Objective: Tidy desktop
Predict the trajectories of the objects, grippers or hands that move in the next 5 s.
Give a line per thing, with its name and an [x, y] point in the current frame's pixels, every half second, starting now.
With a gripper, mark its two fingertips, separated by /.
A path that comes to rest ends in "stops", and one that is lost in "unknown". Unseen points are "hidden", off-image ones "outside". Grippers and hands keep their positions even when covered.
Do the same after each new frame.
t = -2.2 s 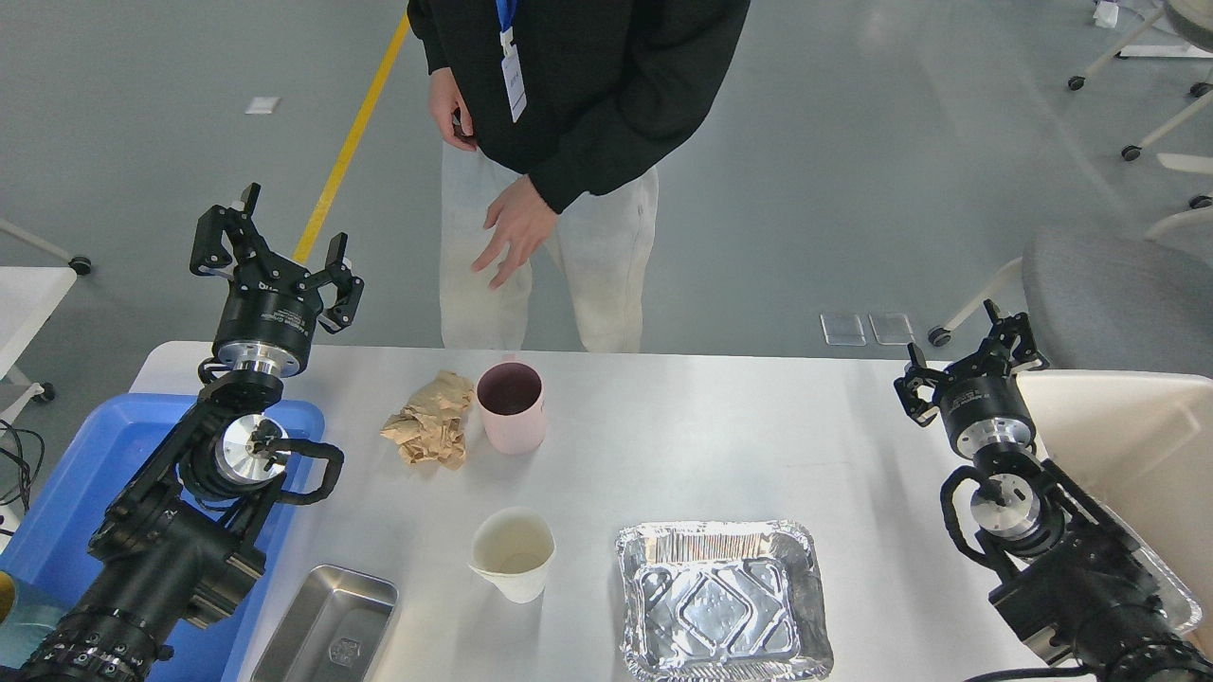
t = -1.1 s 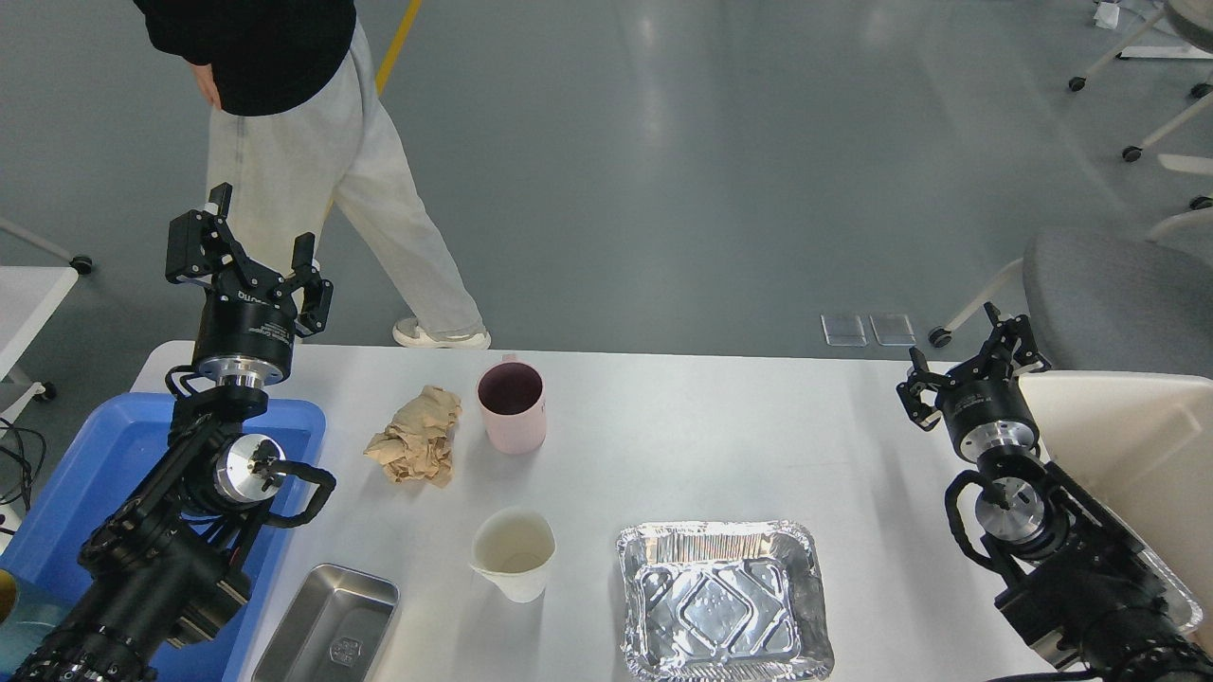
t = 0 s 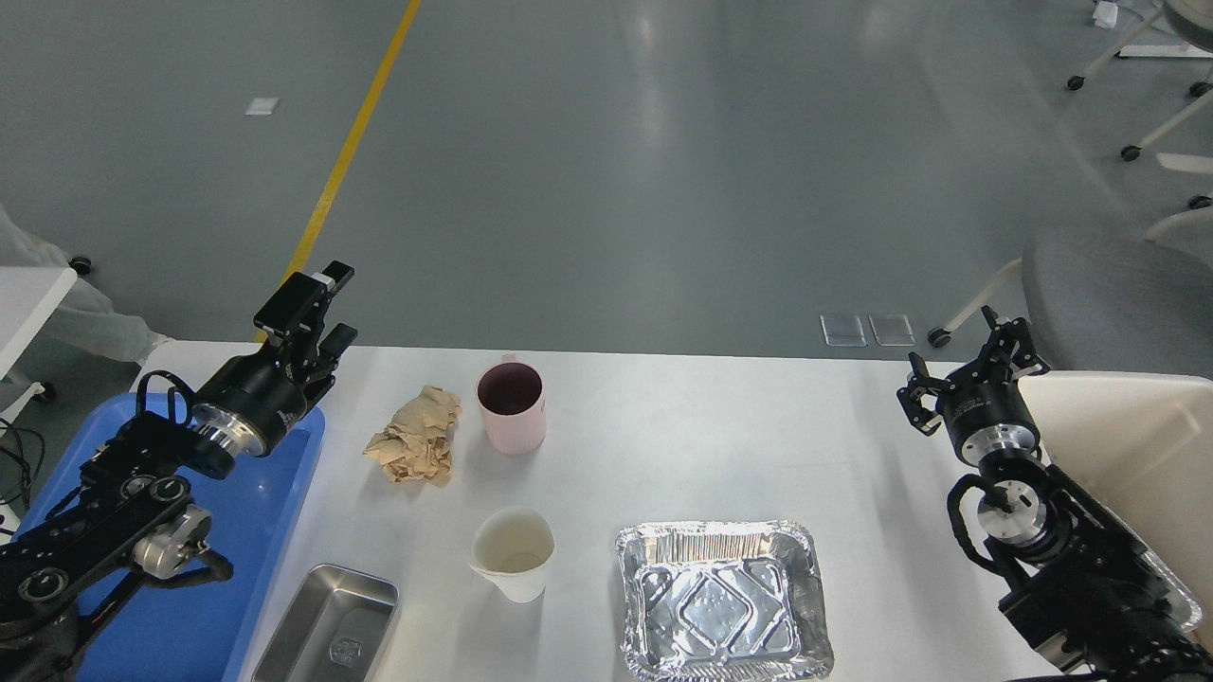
robot's left gripper: [347, 274]/[346, 331] [262, 344]/[224, 392] [142, 339]/[77, 374] [148, 354]/[72, 368] [204, 331]/[135, 344] [380, 352]/[325, 374] [509, 378]/[455, 380] [533, 377]/[479, 379] [513, 385]/[474, 384] [496, 393]/[491, 393] [496, 401]/[496, 401]
robot's right gripper: [982, 303]/[916, 345] [975, 298]/[909, 341] [967, 286]/[903, 330] [951, 276]/[890, 323] [952, 276]/[890, 323] [944, 284]/[884, 331] [947, 289]/[888, 337] [950, 291]/[891, 338] stops

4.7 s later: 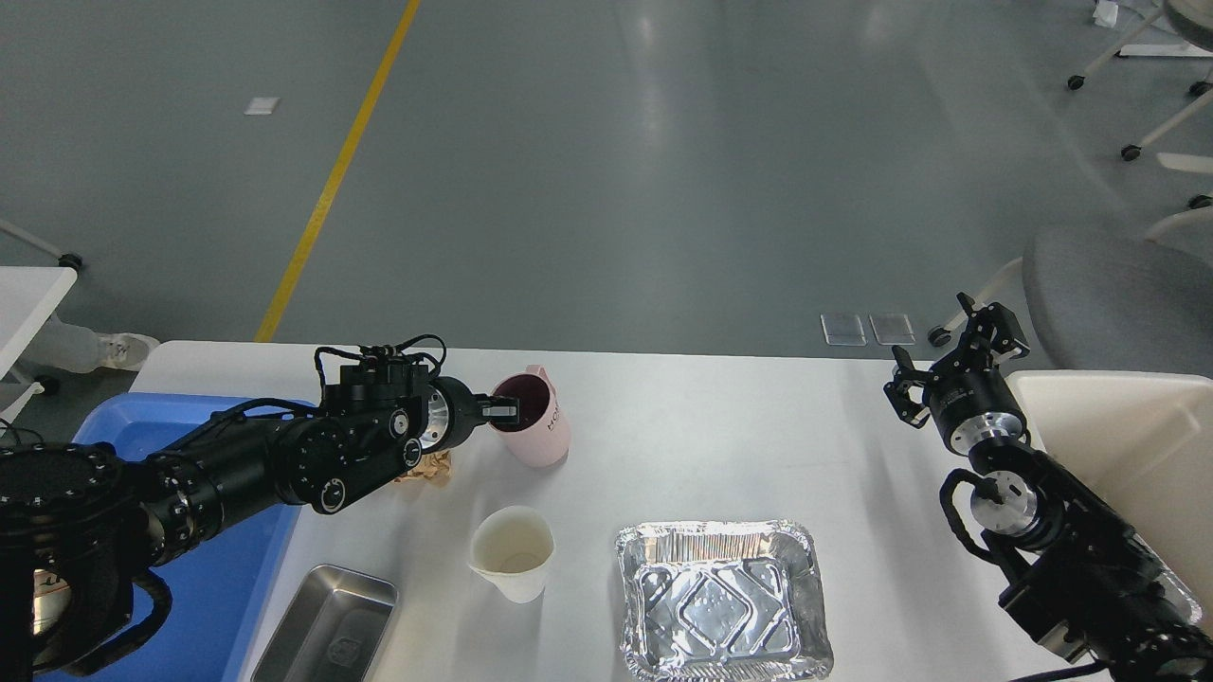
pink mug: [529, 417] [499, 400] [400, 390] [268, 399] [136, 408] [94, 487] [124, 590] [140, 623] [148, 626] stops
robot's left gripper: [496, 401]/[496, 401] [465, 383]/[465, 383] [370, 352]/[370, 352] [235, 287]/[235, 287] [78, 349]/[78, 349] [46, 474]/[46, 474] [80, 581]/[80, 581] [96, 604]/[96, 604] [125, 600]/[101, 598] [149, 600]/[72, 593] [192, 573]/[130, 560]

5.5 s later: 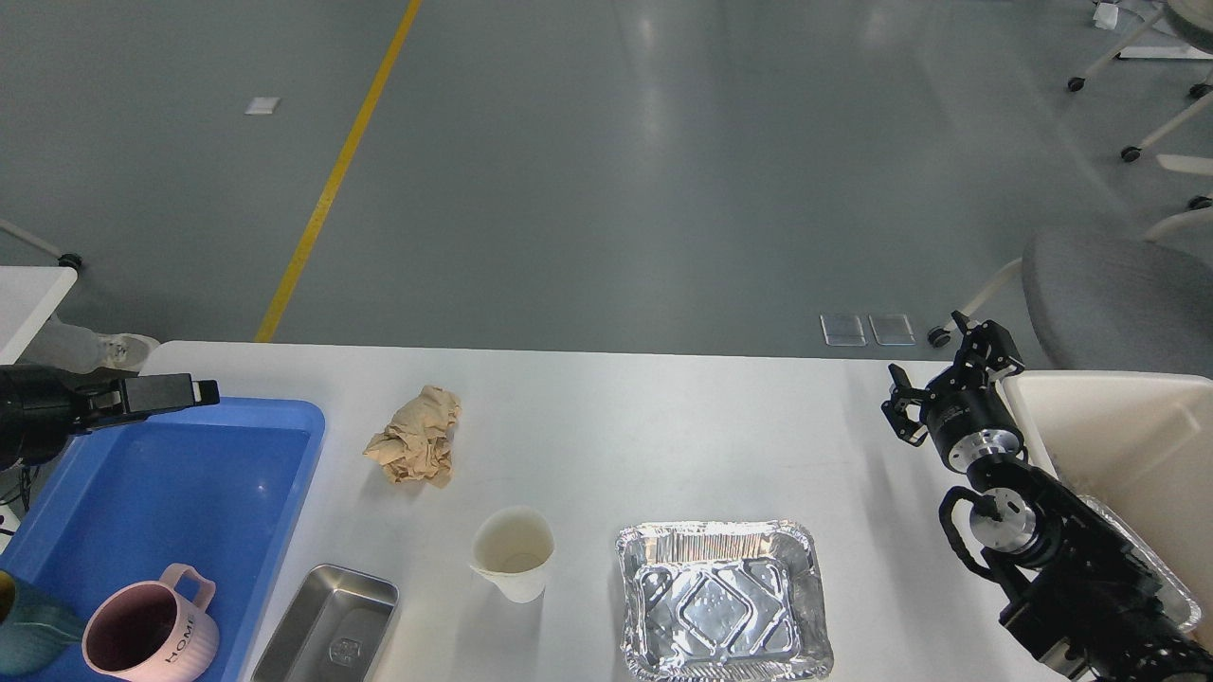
stainless steel container: [326, 631] [326, 631] [326, 631] [326, 631] [326, 631] [326, 631] [326, 631] [326, 631] [330, 631] [325, 567] [307, 449]
robot's left gripper: [215, 389]/[145, 405] [211, 369]/[140, 381] [124, 329]/[47, 349] [203, 345]/[133, 361] [295, 514]/[226, 507] [304, 570]/[245, 558] [315, 595]/[270, 588] [301, 603]/[288, 601] [296, 613]/[296, 613] [305, 587]/[305, 587] [272, 436]/[270, 436]

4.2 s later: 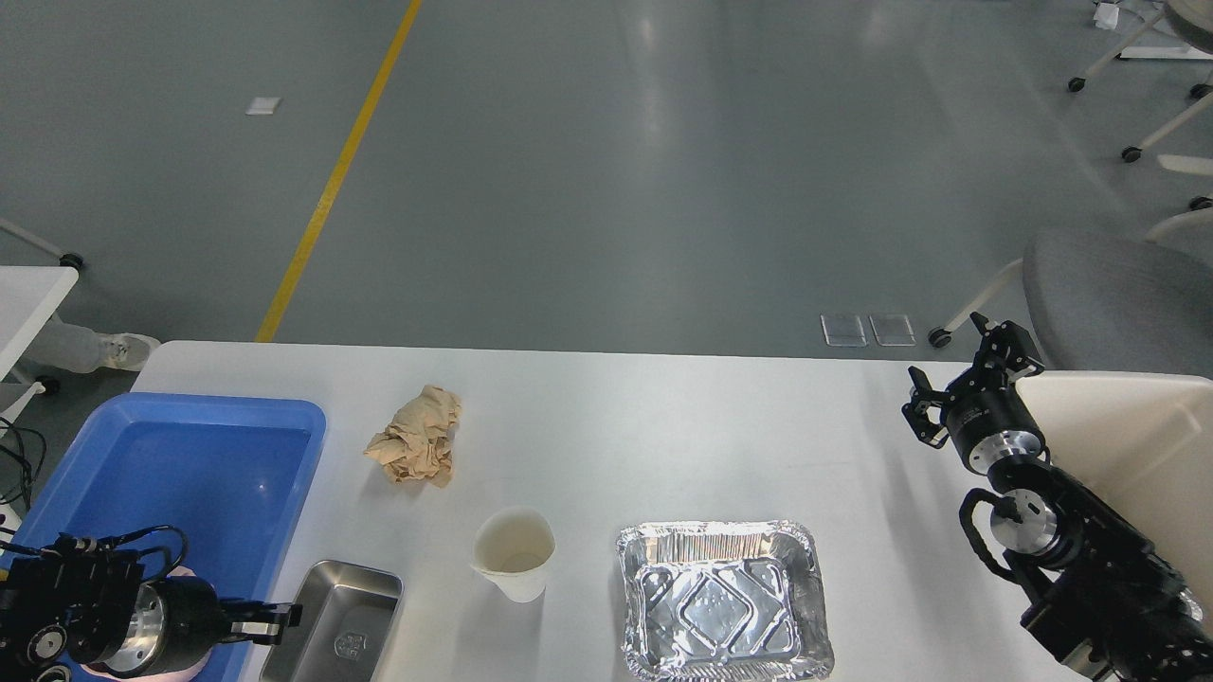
stainless steel container: [334, 627] [316, 509] [277, 378] [187, 291] [127, 335] [161, 452] [180, 471] [193, 477] stops
robot's left gripper: [298, 606]/[298, 606] [290, 537]/[289, 537] [238, 348]/[236, 348] [116, 260]/[116, 260] [66, 369]/[66, 369] [108, 473]/[107, 474] [140, 495]/[129, 510] [151, 417]/[120, 480] [278, 203]/[264, 266] [397, 90]/[409, 165] [336, 100]/[393, 164]
robot's right gripper: [971, 310]/[915, 360] [970, 307]/[914, 357] [931, 302]/[875, 351] [895, 292]/[840, 341] [895, 297]/[840, 346] [898, 306]/[843, 354] [900, 309]/[845, 357] [900, 310]/[845, 358] [901, 307]/[846, 355] [926, 295]/[870, 344] [926, 287]/[869, 335]

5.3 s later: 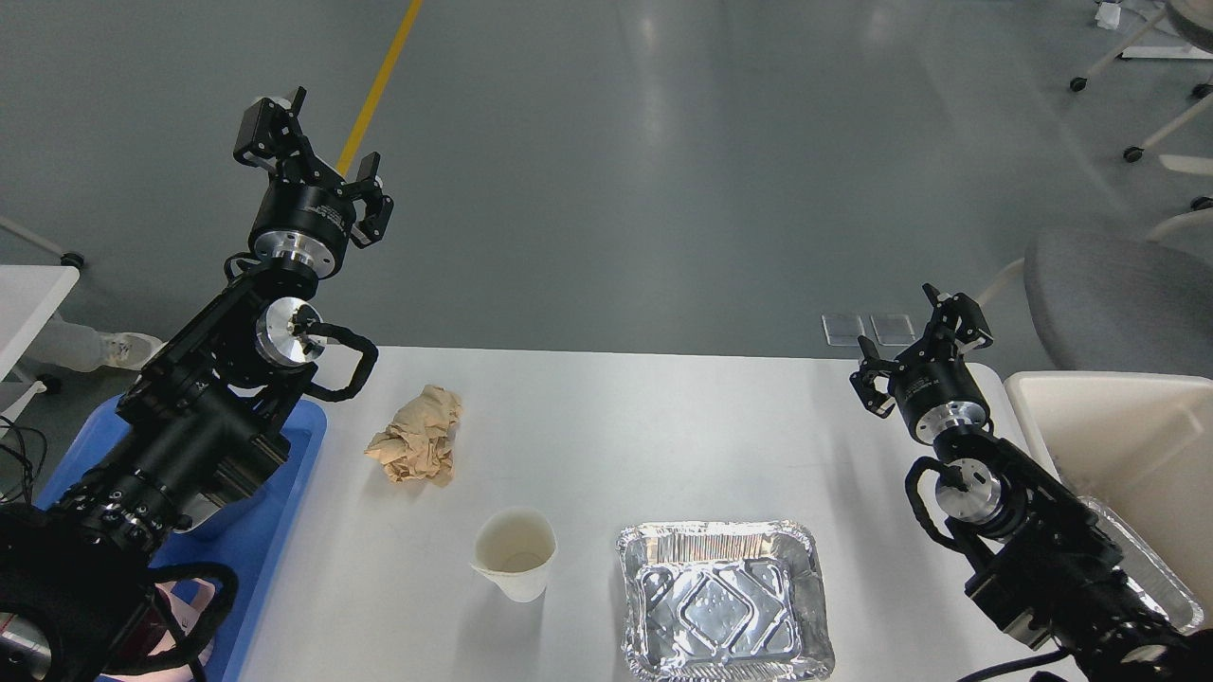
robot's left gripper: [304, 96]/[371, 154] [295, 126]/[371, 176] [296, 141]/[371, 189] [294, 148]/[368, 196] [298, 148]/[371, 197] [302, 156]/[374, 205] [322, 168]/[390, 219] [326, 183]/[392, 234] [318, 185]/[384, 236] stops
robot's right gripper: [923, 282]/[864, 329] [861, 319]/[834, 384] [962, 368]/[979, 433] [955, 377]/[985, 424] [922, 322]/[946, 378] [951, 431]/[1011, 456] [895, 508]/[963, 513] [834, 586]/[901, 578] [781, 582]/[844, 573] [781, 602]/[818, 599] [807, 596]/[807, 596]

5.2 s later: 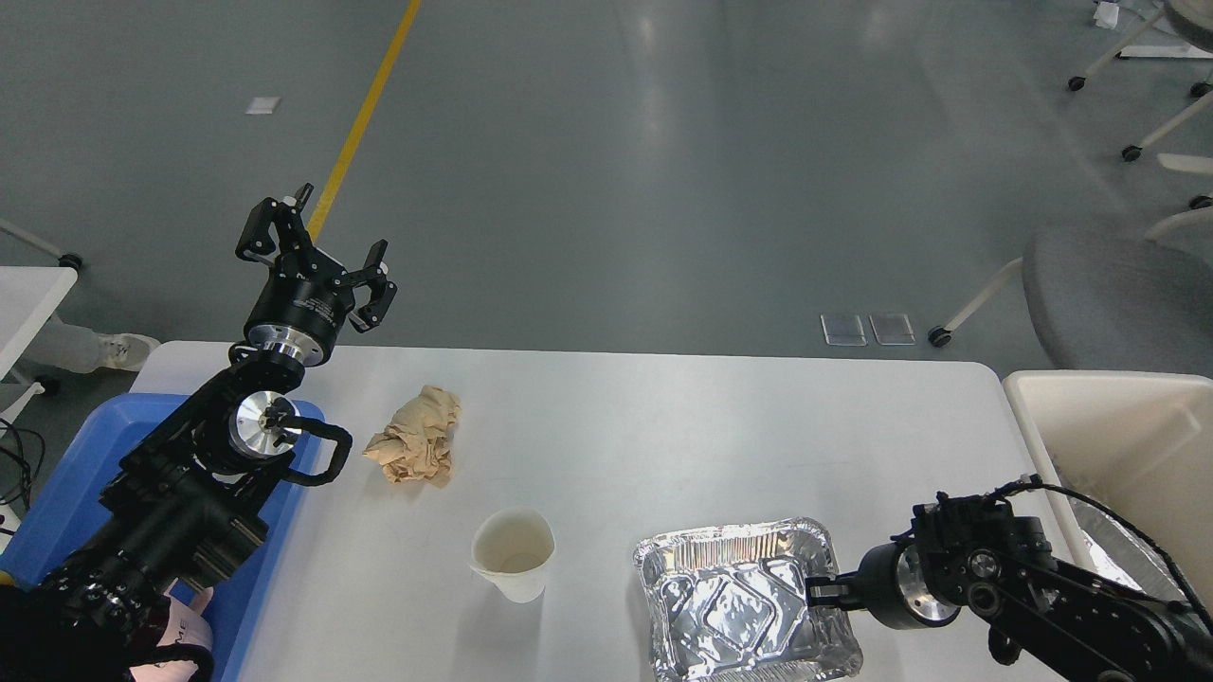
aluminium foil tray: [745, 606] [738, 541] [732, 424] [725, 429] [707, 495] [717, 440] [702, 418] [695, 426] [692, 436] [688, 444] [694, 447]
robot's left gripper: [315, 189]/[381, 240] [315, 199]/[380, 249] [312, 200]/[377, 250] [312, 200]/[367, 257] [275, 230]/[309, 293] [254, 261]/[271, 322] [295, 320]/[282, 374] [301, 370]/[255, 401] [226, 397]/[165, 412] [223, 331]/[162, 338] [418, 464]/[360, 451]
robot's right gripper: [809, 593]/[809, 593] [806, 529]/[806, 529] [793, 432]/[793, 432] [784, 456]/[784, 456] [770, 485]/[770, 485] [785, 434]/[785, 434] [766, 417]/[766, 417] [755, 433]/[755, 433] [758, 436]/[758, 436] [754, 442]/[754, 442] [761, 446]/[761, 446]

